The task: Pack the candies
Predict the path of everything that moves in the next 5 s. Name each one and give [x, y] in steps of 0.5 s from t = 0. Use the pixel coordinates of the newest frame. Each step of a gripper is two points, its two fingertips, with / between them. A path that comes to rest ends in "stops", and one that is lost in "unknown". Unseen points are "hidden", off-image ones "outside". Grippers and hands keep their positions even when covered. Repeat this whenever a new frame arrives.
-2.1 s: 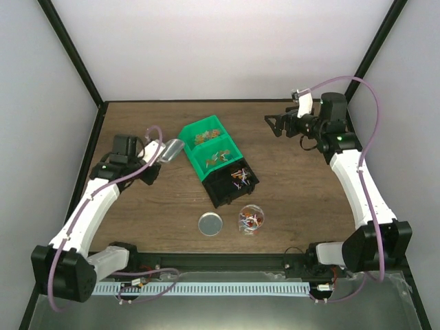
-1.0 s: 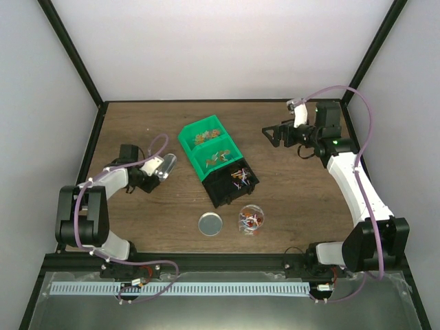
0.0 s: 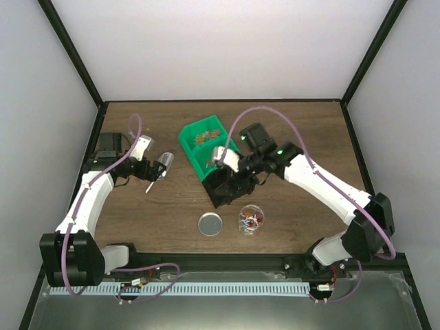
round metal lid: [210, 224] [210, 224] [210, 224] [212, 219] [221, 197] [216, 194] [212, 193] [214, 197] [216, 200] [218, 220] [218, 225]
green and black candy bins: [218, 160] [218, 160] [218, 160] [219, 158] [226, 149] [227, 146] [228, 144] stops
robot's left gripper: [147, 159]/[166, 168] [134, 151]/[154, 155] [131, 151]/[152, 155] [131, 152]/[151, 155] [131, 152]/[151, 155] [134, 145]/[154, 156] [195, 168]/[192, 197] [212, 191]/[207, 205] [213, 195]/[211, 201] [211, 199]/[207, 215] [211, 209]/[209, 225]
robot's right gripper: [216, 192]/[218, 168] [204, 222]/[201, 207] [209, 221]/[207, 211] [209, 211]/[209, 211] [224, 181]/[224, 181] [209, 158]/[209, 158] [214, 190]/[214, 189] [213, 191]/[213, 191] [215, 191]/[215, 188] [245, 173]/[249, 160] [270, 200]/[275, 177]

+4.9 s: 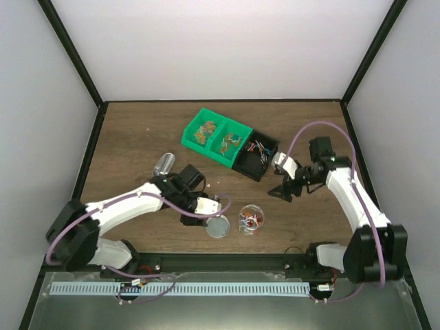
round metal lid: [218, 225] [218, 225] [215, 221] [198, 203] [192, 196] [190, 193] [196, 190] [205, 195] [210, 201] stops
clear jar of candies: [251, 219] [251, 219] [250, 219] [245, 216] [230, 209] [224, 205] stops
robot's left gripper: [210, 209]/[207, 226] [215, 208]/[215, 220] [215, 208]/[215, 212] [196, 193]/[196, 193] [185, 184]/[185, 185] [186, 183]/[186, 184] [188, 182]/[189, 182] [203, 189]/[203, 190] [208, 194]/[208, 194] [208, 196]/[209, 196] [197, 177]/[202, 183]
robot's right gripper: [269, 194]/[275, 173] [266, 220]/[267, 194] [259, 230]/[258, 204] [246, 231]/[247, 206] [226, 221]/[228, 198] [228, 217]/[230, 192] [235, 210]/[236, 182] [221, 196]/[217, 178] [222, 206]/[217, 196] [220, 205]/[219, 202] [219, 202]/[218, 199]

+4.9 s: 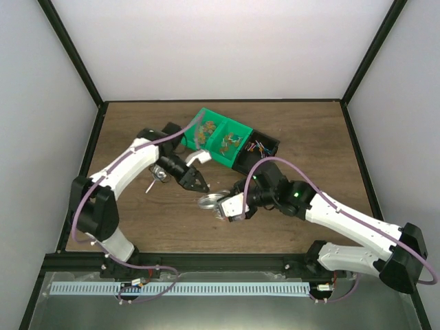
round metal lid: [210, 201] [212, 199] [215, 201] [218, 203] [219, 201] [220, 199] [221, 195] [222, 194] stops
robot's left gripper: [204, 186]/[207, 191] [174, 155]/[185, 170] [185, 184]/[192, 206] [193, 197]/[197, 219] [204, 200]/[207, 220] [208, 198]/[212, 216] [204, 194]/[211, 215] [208, 193]/[215, 210] [211, 193]/[218, 207] stops
robot's right gripper: [220, 204]/[219, 201] [224, 192]/[224, 190] [224, 197]/[224, 197] [226, 196]/[226, 196] [226, 194]/[226, 194] [226, 193]/[227, 194] [228, 190]/[228, 190] [229, 189]/[230, 189] [229, 188]/[230, 189] [230, 183]/[232, 184] [231, 180]/[238, 181]

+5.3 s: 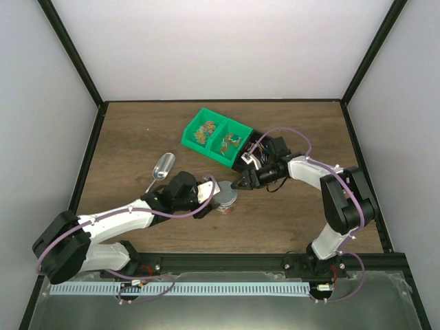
robot's left gripper: [213, 192]/[220, 206] [212, 193]/[218, 210] [227, 190]/[228, 196] [228, 195]/[229, 199] [225, 188]/[226, 193] [221, 190]/[222, 193] [219, 187]/[221, 192] [200, 167]/[206, 178] [187, 147]/[202, 171] [190, 145]/[205, 167] [193, 149]/[206, 170]
robot's right gripper: [232, 187]/[239, 186] [233, 189]/[240, 188] [232, 187]/[239, 185] [235, 193]/[240, 192] [233, 185]/[238, 183] [233, 187]/[237, 186] [235, 191]/[238, 190] [228, 197]/[232, 192] [235, 188]/[246, 172] [233, 213]/[245, 194] [225, 222]/[236, 202]

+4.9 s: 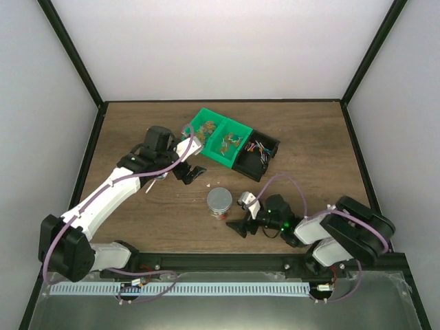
robot's left gripper: [192, 149]/[206, 170] [190, 149]/[204, 171] [189, 159]/[202, 180] [192, 166]/[202, 189] [209, 181]/[215, 207] [209, 181]/[215, 207] [213, 185]/[216, 212] [209, 186]/[213, 213] [201, 186]/[205, 212] [213, 188]/[216, 213] [206, 185]/[210, 208]
robot's right gripper: [227, 223]/[238, 203] [221, 220]/[231, 199] [218, 218]/[227, 195] [217, 218]/[225, 197] [217, 219]/[224, 197] [213, 217]/[221, 194] stops

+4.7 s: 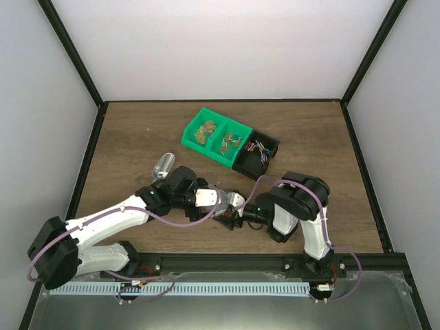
robot's left gripper: [212, 188]/[214, 212] [195, 178]/[201, 199] [207, 191]/[209, 217] [211, 190]/[214, 214] [195, 180]/[201, 202] [211, 195]/[212, 220] [209, 189]/[212, 214] [194, 184]/[200, 207] [203, 189]/[213, 212] [206, 186]/[218, 207] [208, 187]/[219, 207]

